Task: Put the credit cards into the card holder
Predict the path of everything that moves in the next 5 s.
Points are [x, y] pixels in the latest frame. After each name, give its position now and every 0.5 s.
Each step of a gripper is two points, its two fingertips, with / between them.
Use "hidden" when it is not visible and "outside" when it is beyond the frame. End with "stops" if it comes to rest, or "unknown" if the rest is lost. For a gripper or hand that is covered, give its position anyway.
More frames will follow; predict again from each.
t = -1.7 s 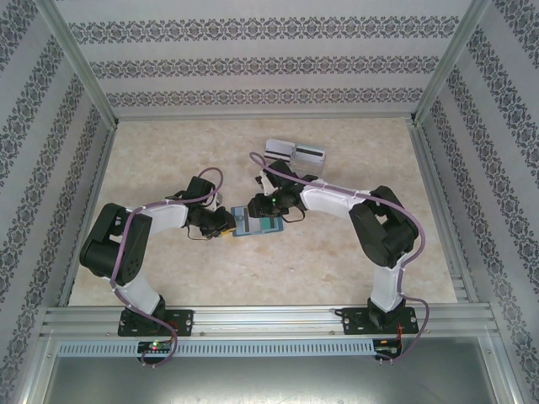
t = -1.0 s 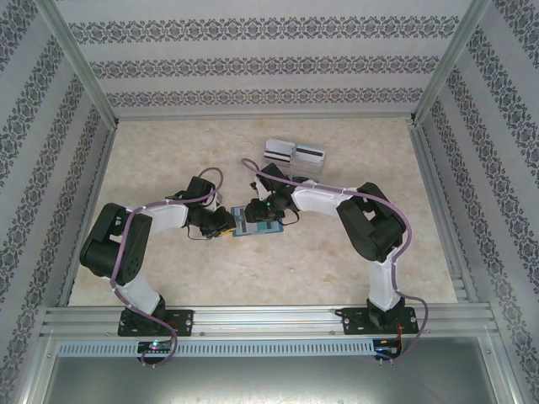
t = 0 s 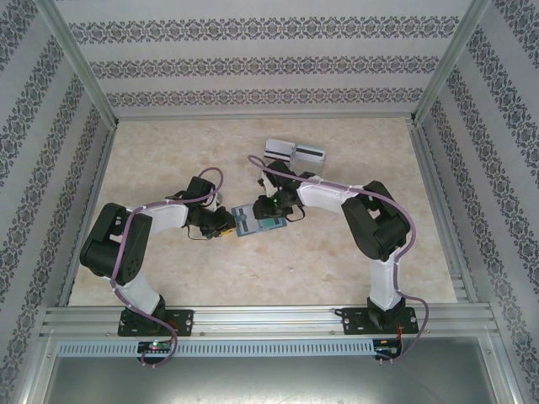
robot's left gripper: [232, 230]/[236, 228] [235, 220]/[239, 218] [241, 208]/[246, 205] [247, 216]/[252, 214] [248, 216]/[253, 213] [256, 207]/[260, 205] [262, 212]/[264, 211] [265, 210]/[267, 209] stops
robot's right gripper: [258, 215]/[267, 215] [266, 205]/[275, 205] [273, 208]/[282, 210] [272, 210]/[280, 212] [270, 211]/[279, 213] [272, 210]/[280, 212] [276, 206]/[284, 209] [274, 205]/[282, 208] [273, 208]/[281, 211] [271, 207]/[279, 211] [267, 203]/[274, 207]

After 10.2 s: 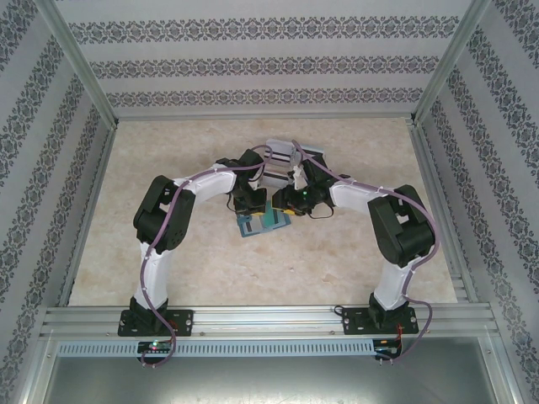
robot's left gripper: [261, 214]/[261, 214] [261, 214]/[261, 214] [258, 213]/[258, 213] [248, 211]/[254, 209] [228, 213]/[235, 211] [227, 205]/[234, 202] [235, 198]/[245, 195] [248, 175]/[259, 173] [255, 166]/[266, 164] stops
robot's right gripper: [272, 206]/[281, 210] [267, 206]/[276, 210] [262, 206]/[270, 210] [254, 204]/[263, 208] [239, 207]/[247, 211] [251, 195]/[260, 199] [285, 180]/[294, 182] [309, 149]/[324, 146] [308, 142]/[322, 135] [290, 143]/[304, 135] [285, 144]/[298, 136]

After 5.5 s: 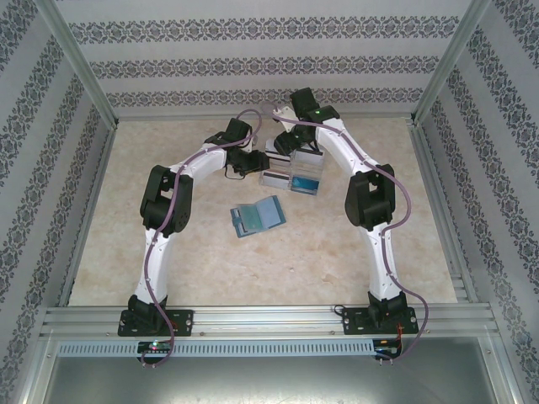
robot's right gripper: [281, 148]/[295, 139] [281, 149]/[294, 140] [282, 150]/[294, 141] [284, 150]/[296, 141] [284, 146]/[297, 138] [285, 145]/[295, 138] [286, 142]/[293, 138] [290, 138]/[293, 136] [291, 137]/[291, 137] [300, 133]/[300, 133] [299, 148]/[300, 148]

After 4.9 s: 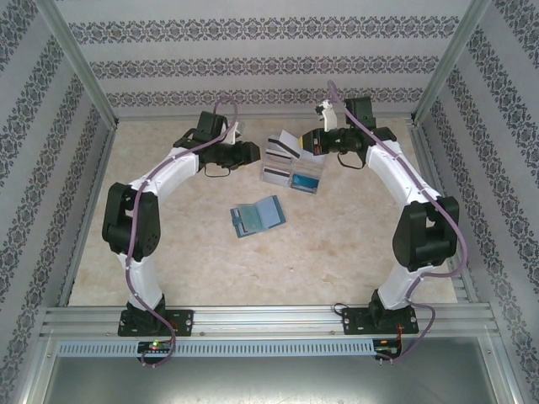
white card with black stripe: [286, 145] [286, 150] [278, 148] [274, 147] [276, 148] [277, 150] [279, 151] [275, 186] [267, 212] stops
robot's left gripper: [252, 161]/[261, 157] [260, 165]/[265, 161] [266, 152]/[268, 146] [269, 143]/[269, 142] [272, 144]/[272, 144] [274, 147]/[274, 147] [276, 149]/[276, 149] [252, 170]/[257, 166] [227, 209]/[233, 206] [227, 220]/[233, 217] [228, 220]/[233, 217]
robot's right gripper: [300, 143]/[301, 143] [299, 159]/[300, 159] [287, 149]/[287, 149] [284, 148]/[284, 149] [295, 138]/[296, 142] [285, 149]/[286, 152] [284, 151]/[284, 152] [281, 183]/[281, 184] [270, 210]/[270, 210] [271, 214]/[271, 214] [267, 212]/[267, 213]

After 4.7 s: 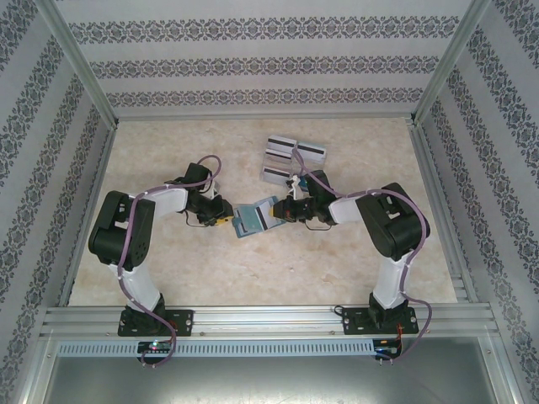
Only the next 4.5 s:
white card with black stripe: [269, 215] [264, 215] [261, 216] [257, 215] [255, 216] stops
robot's right gripper: [270, 214]/[270, 214] [265, 212]/[266, 213] [266, 214]/[266, 214] [258, 215]/[259, 215] [255, 216]/[256, 217] [257, 213]/[265, 214] [260, 210]/[267, 211] [256, 215]/[264, 216] stops

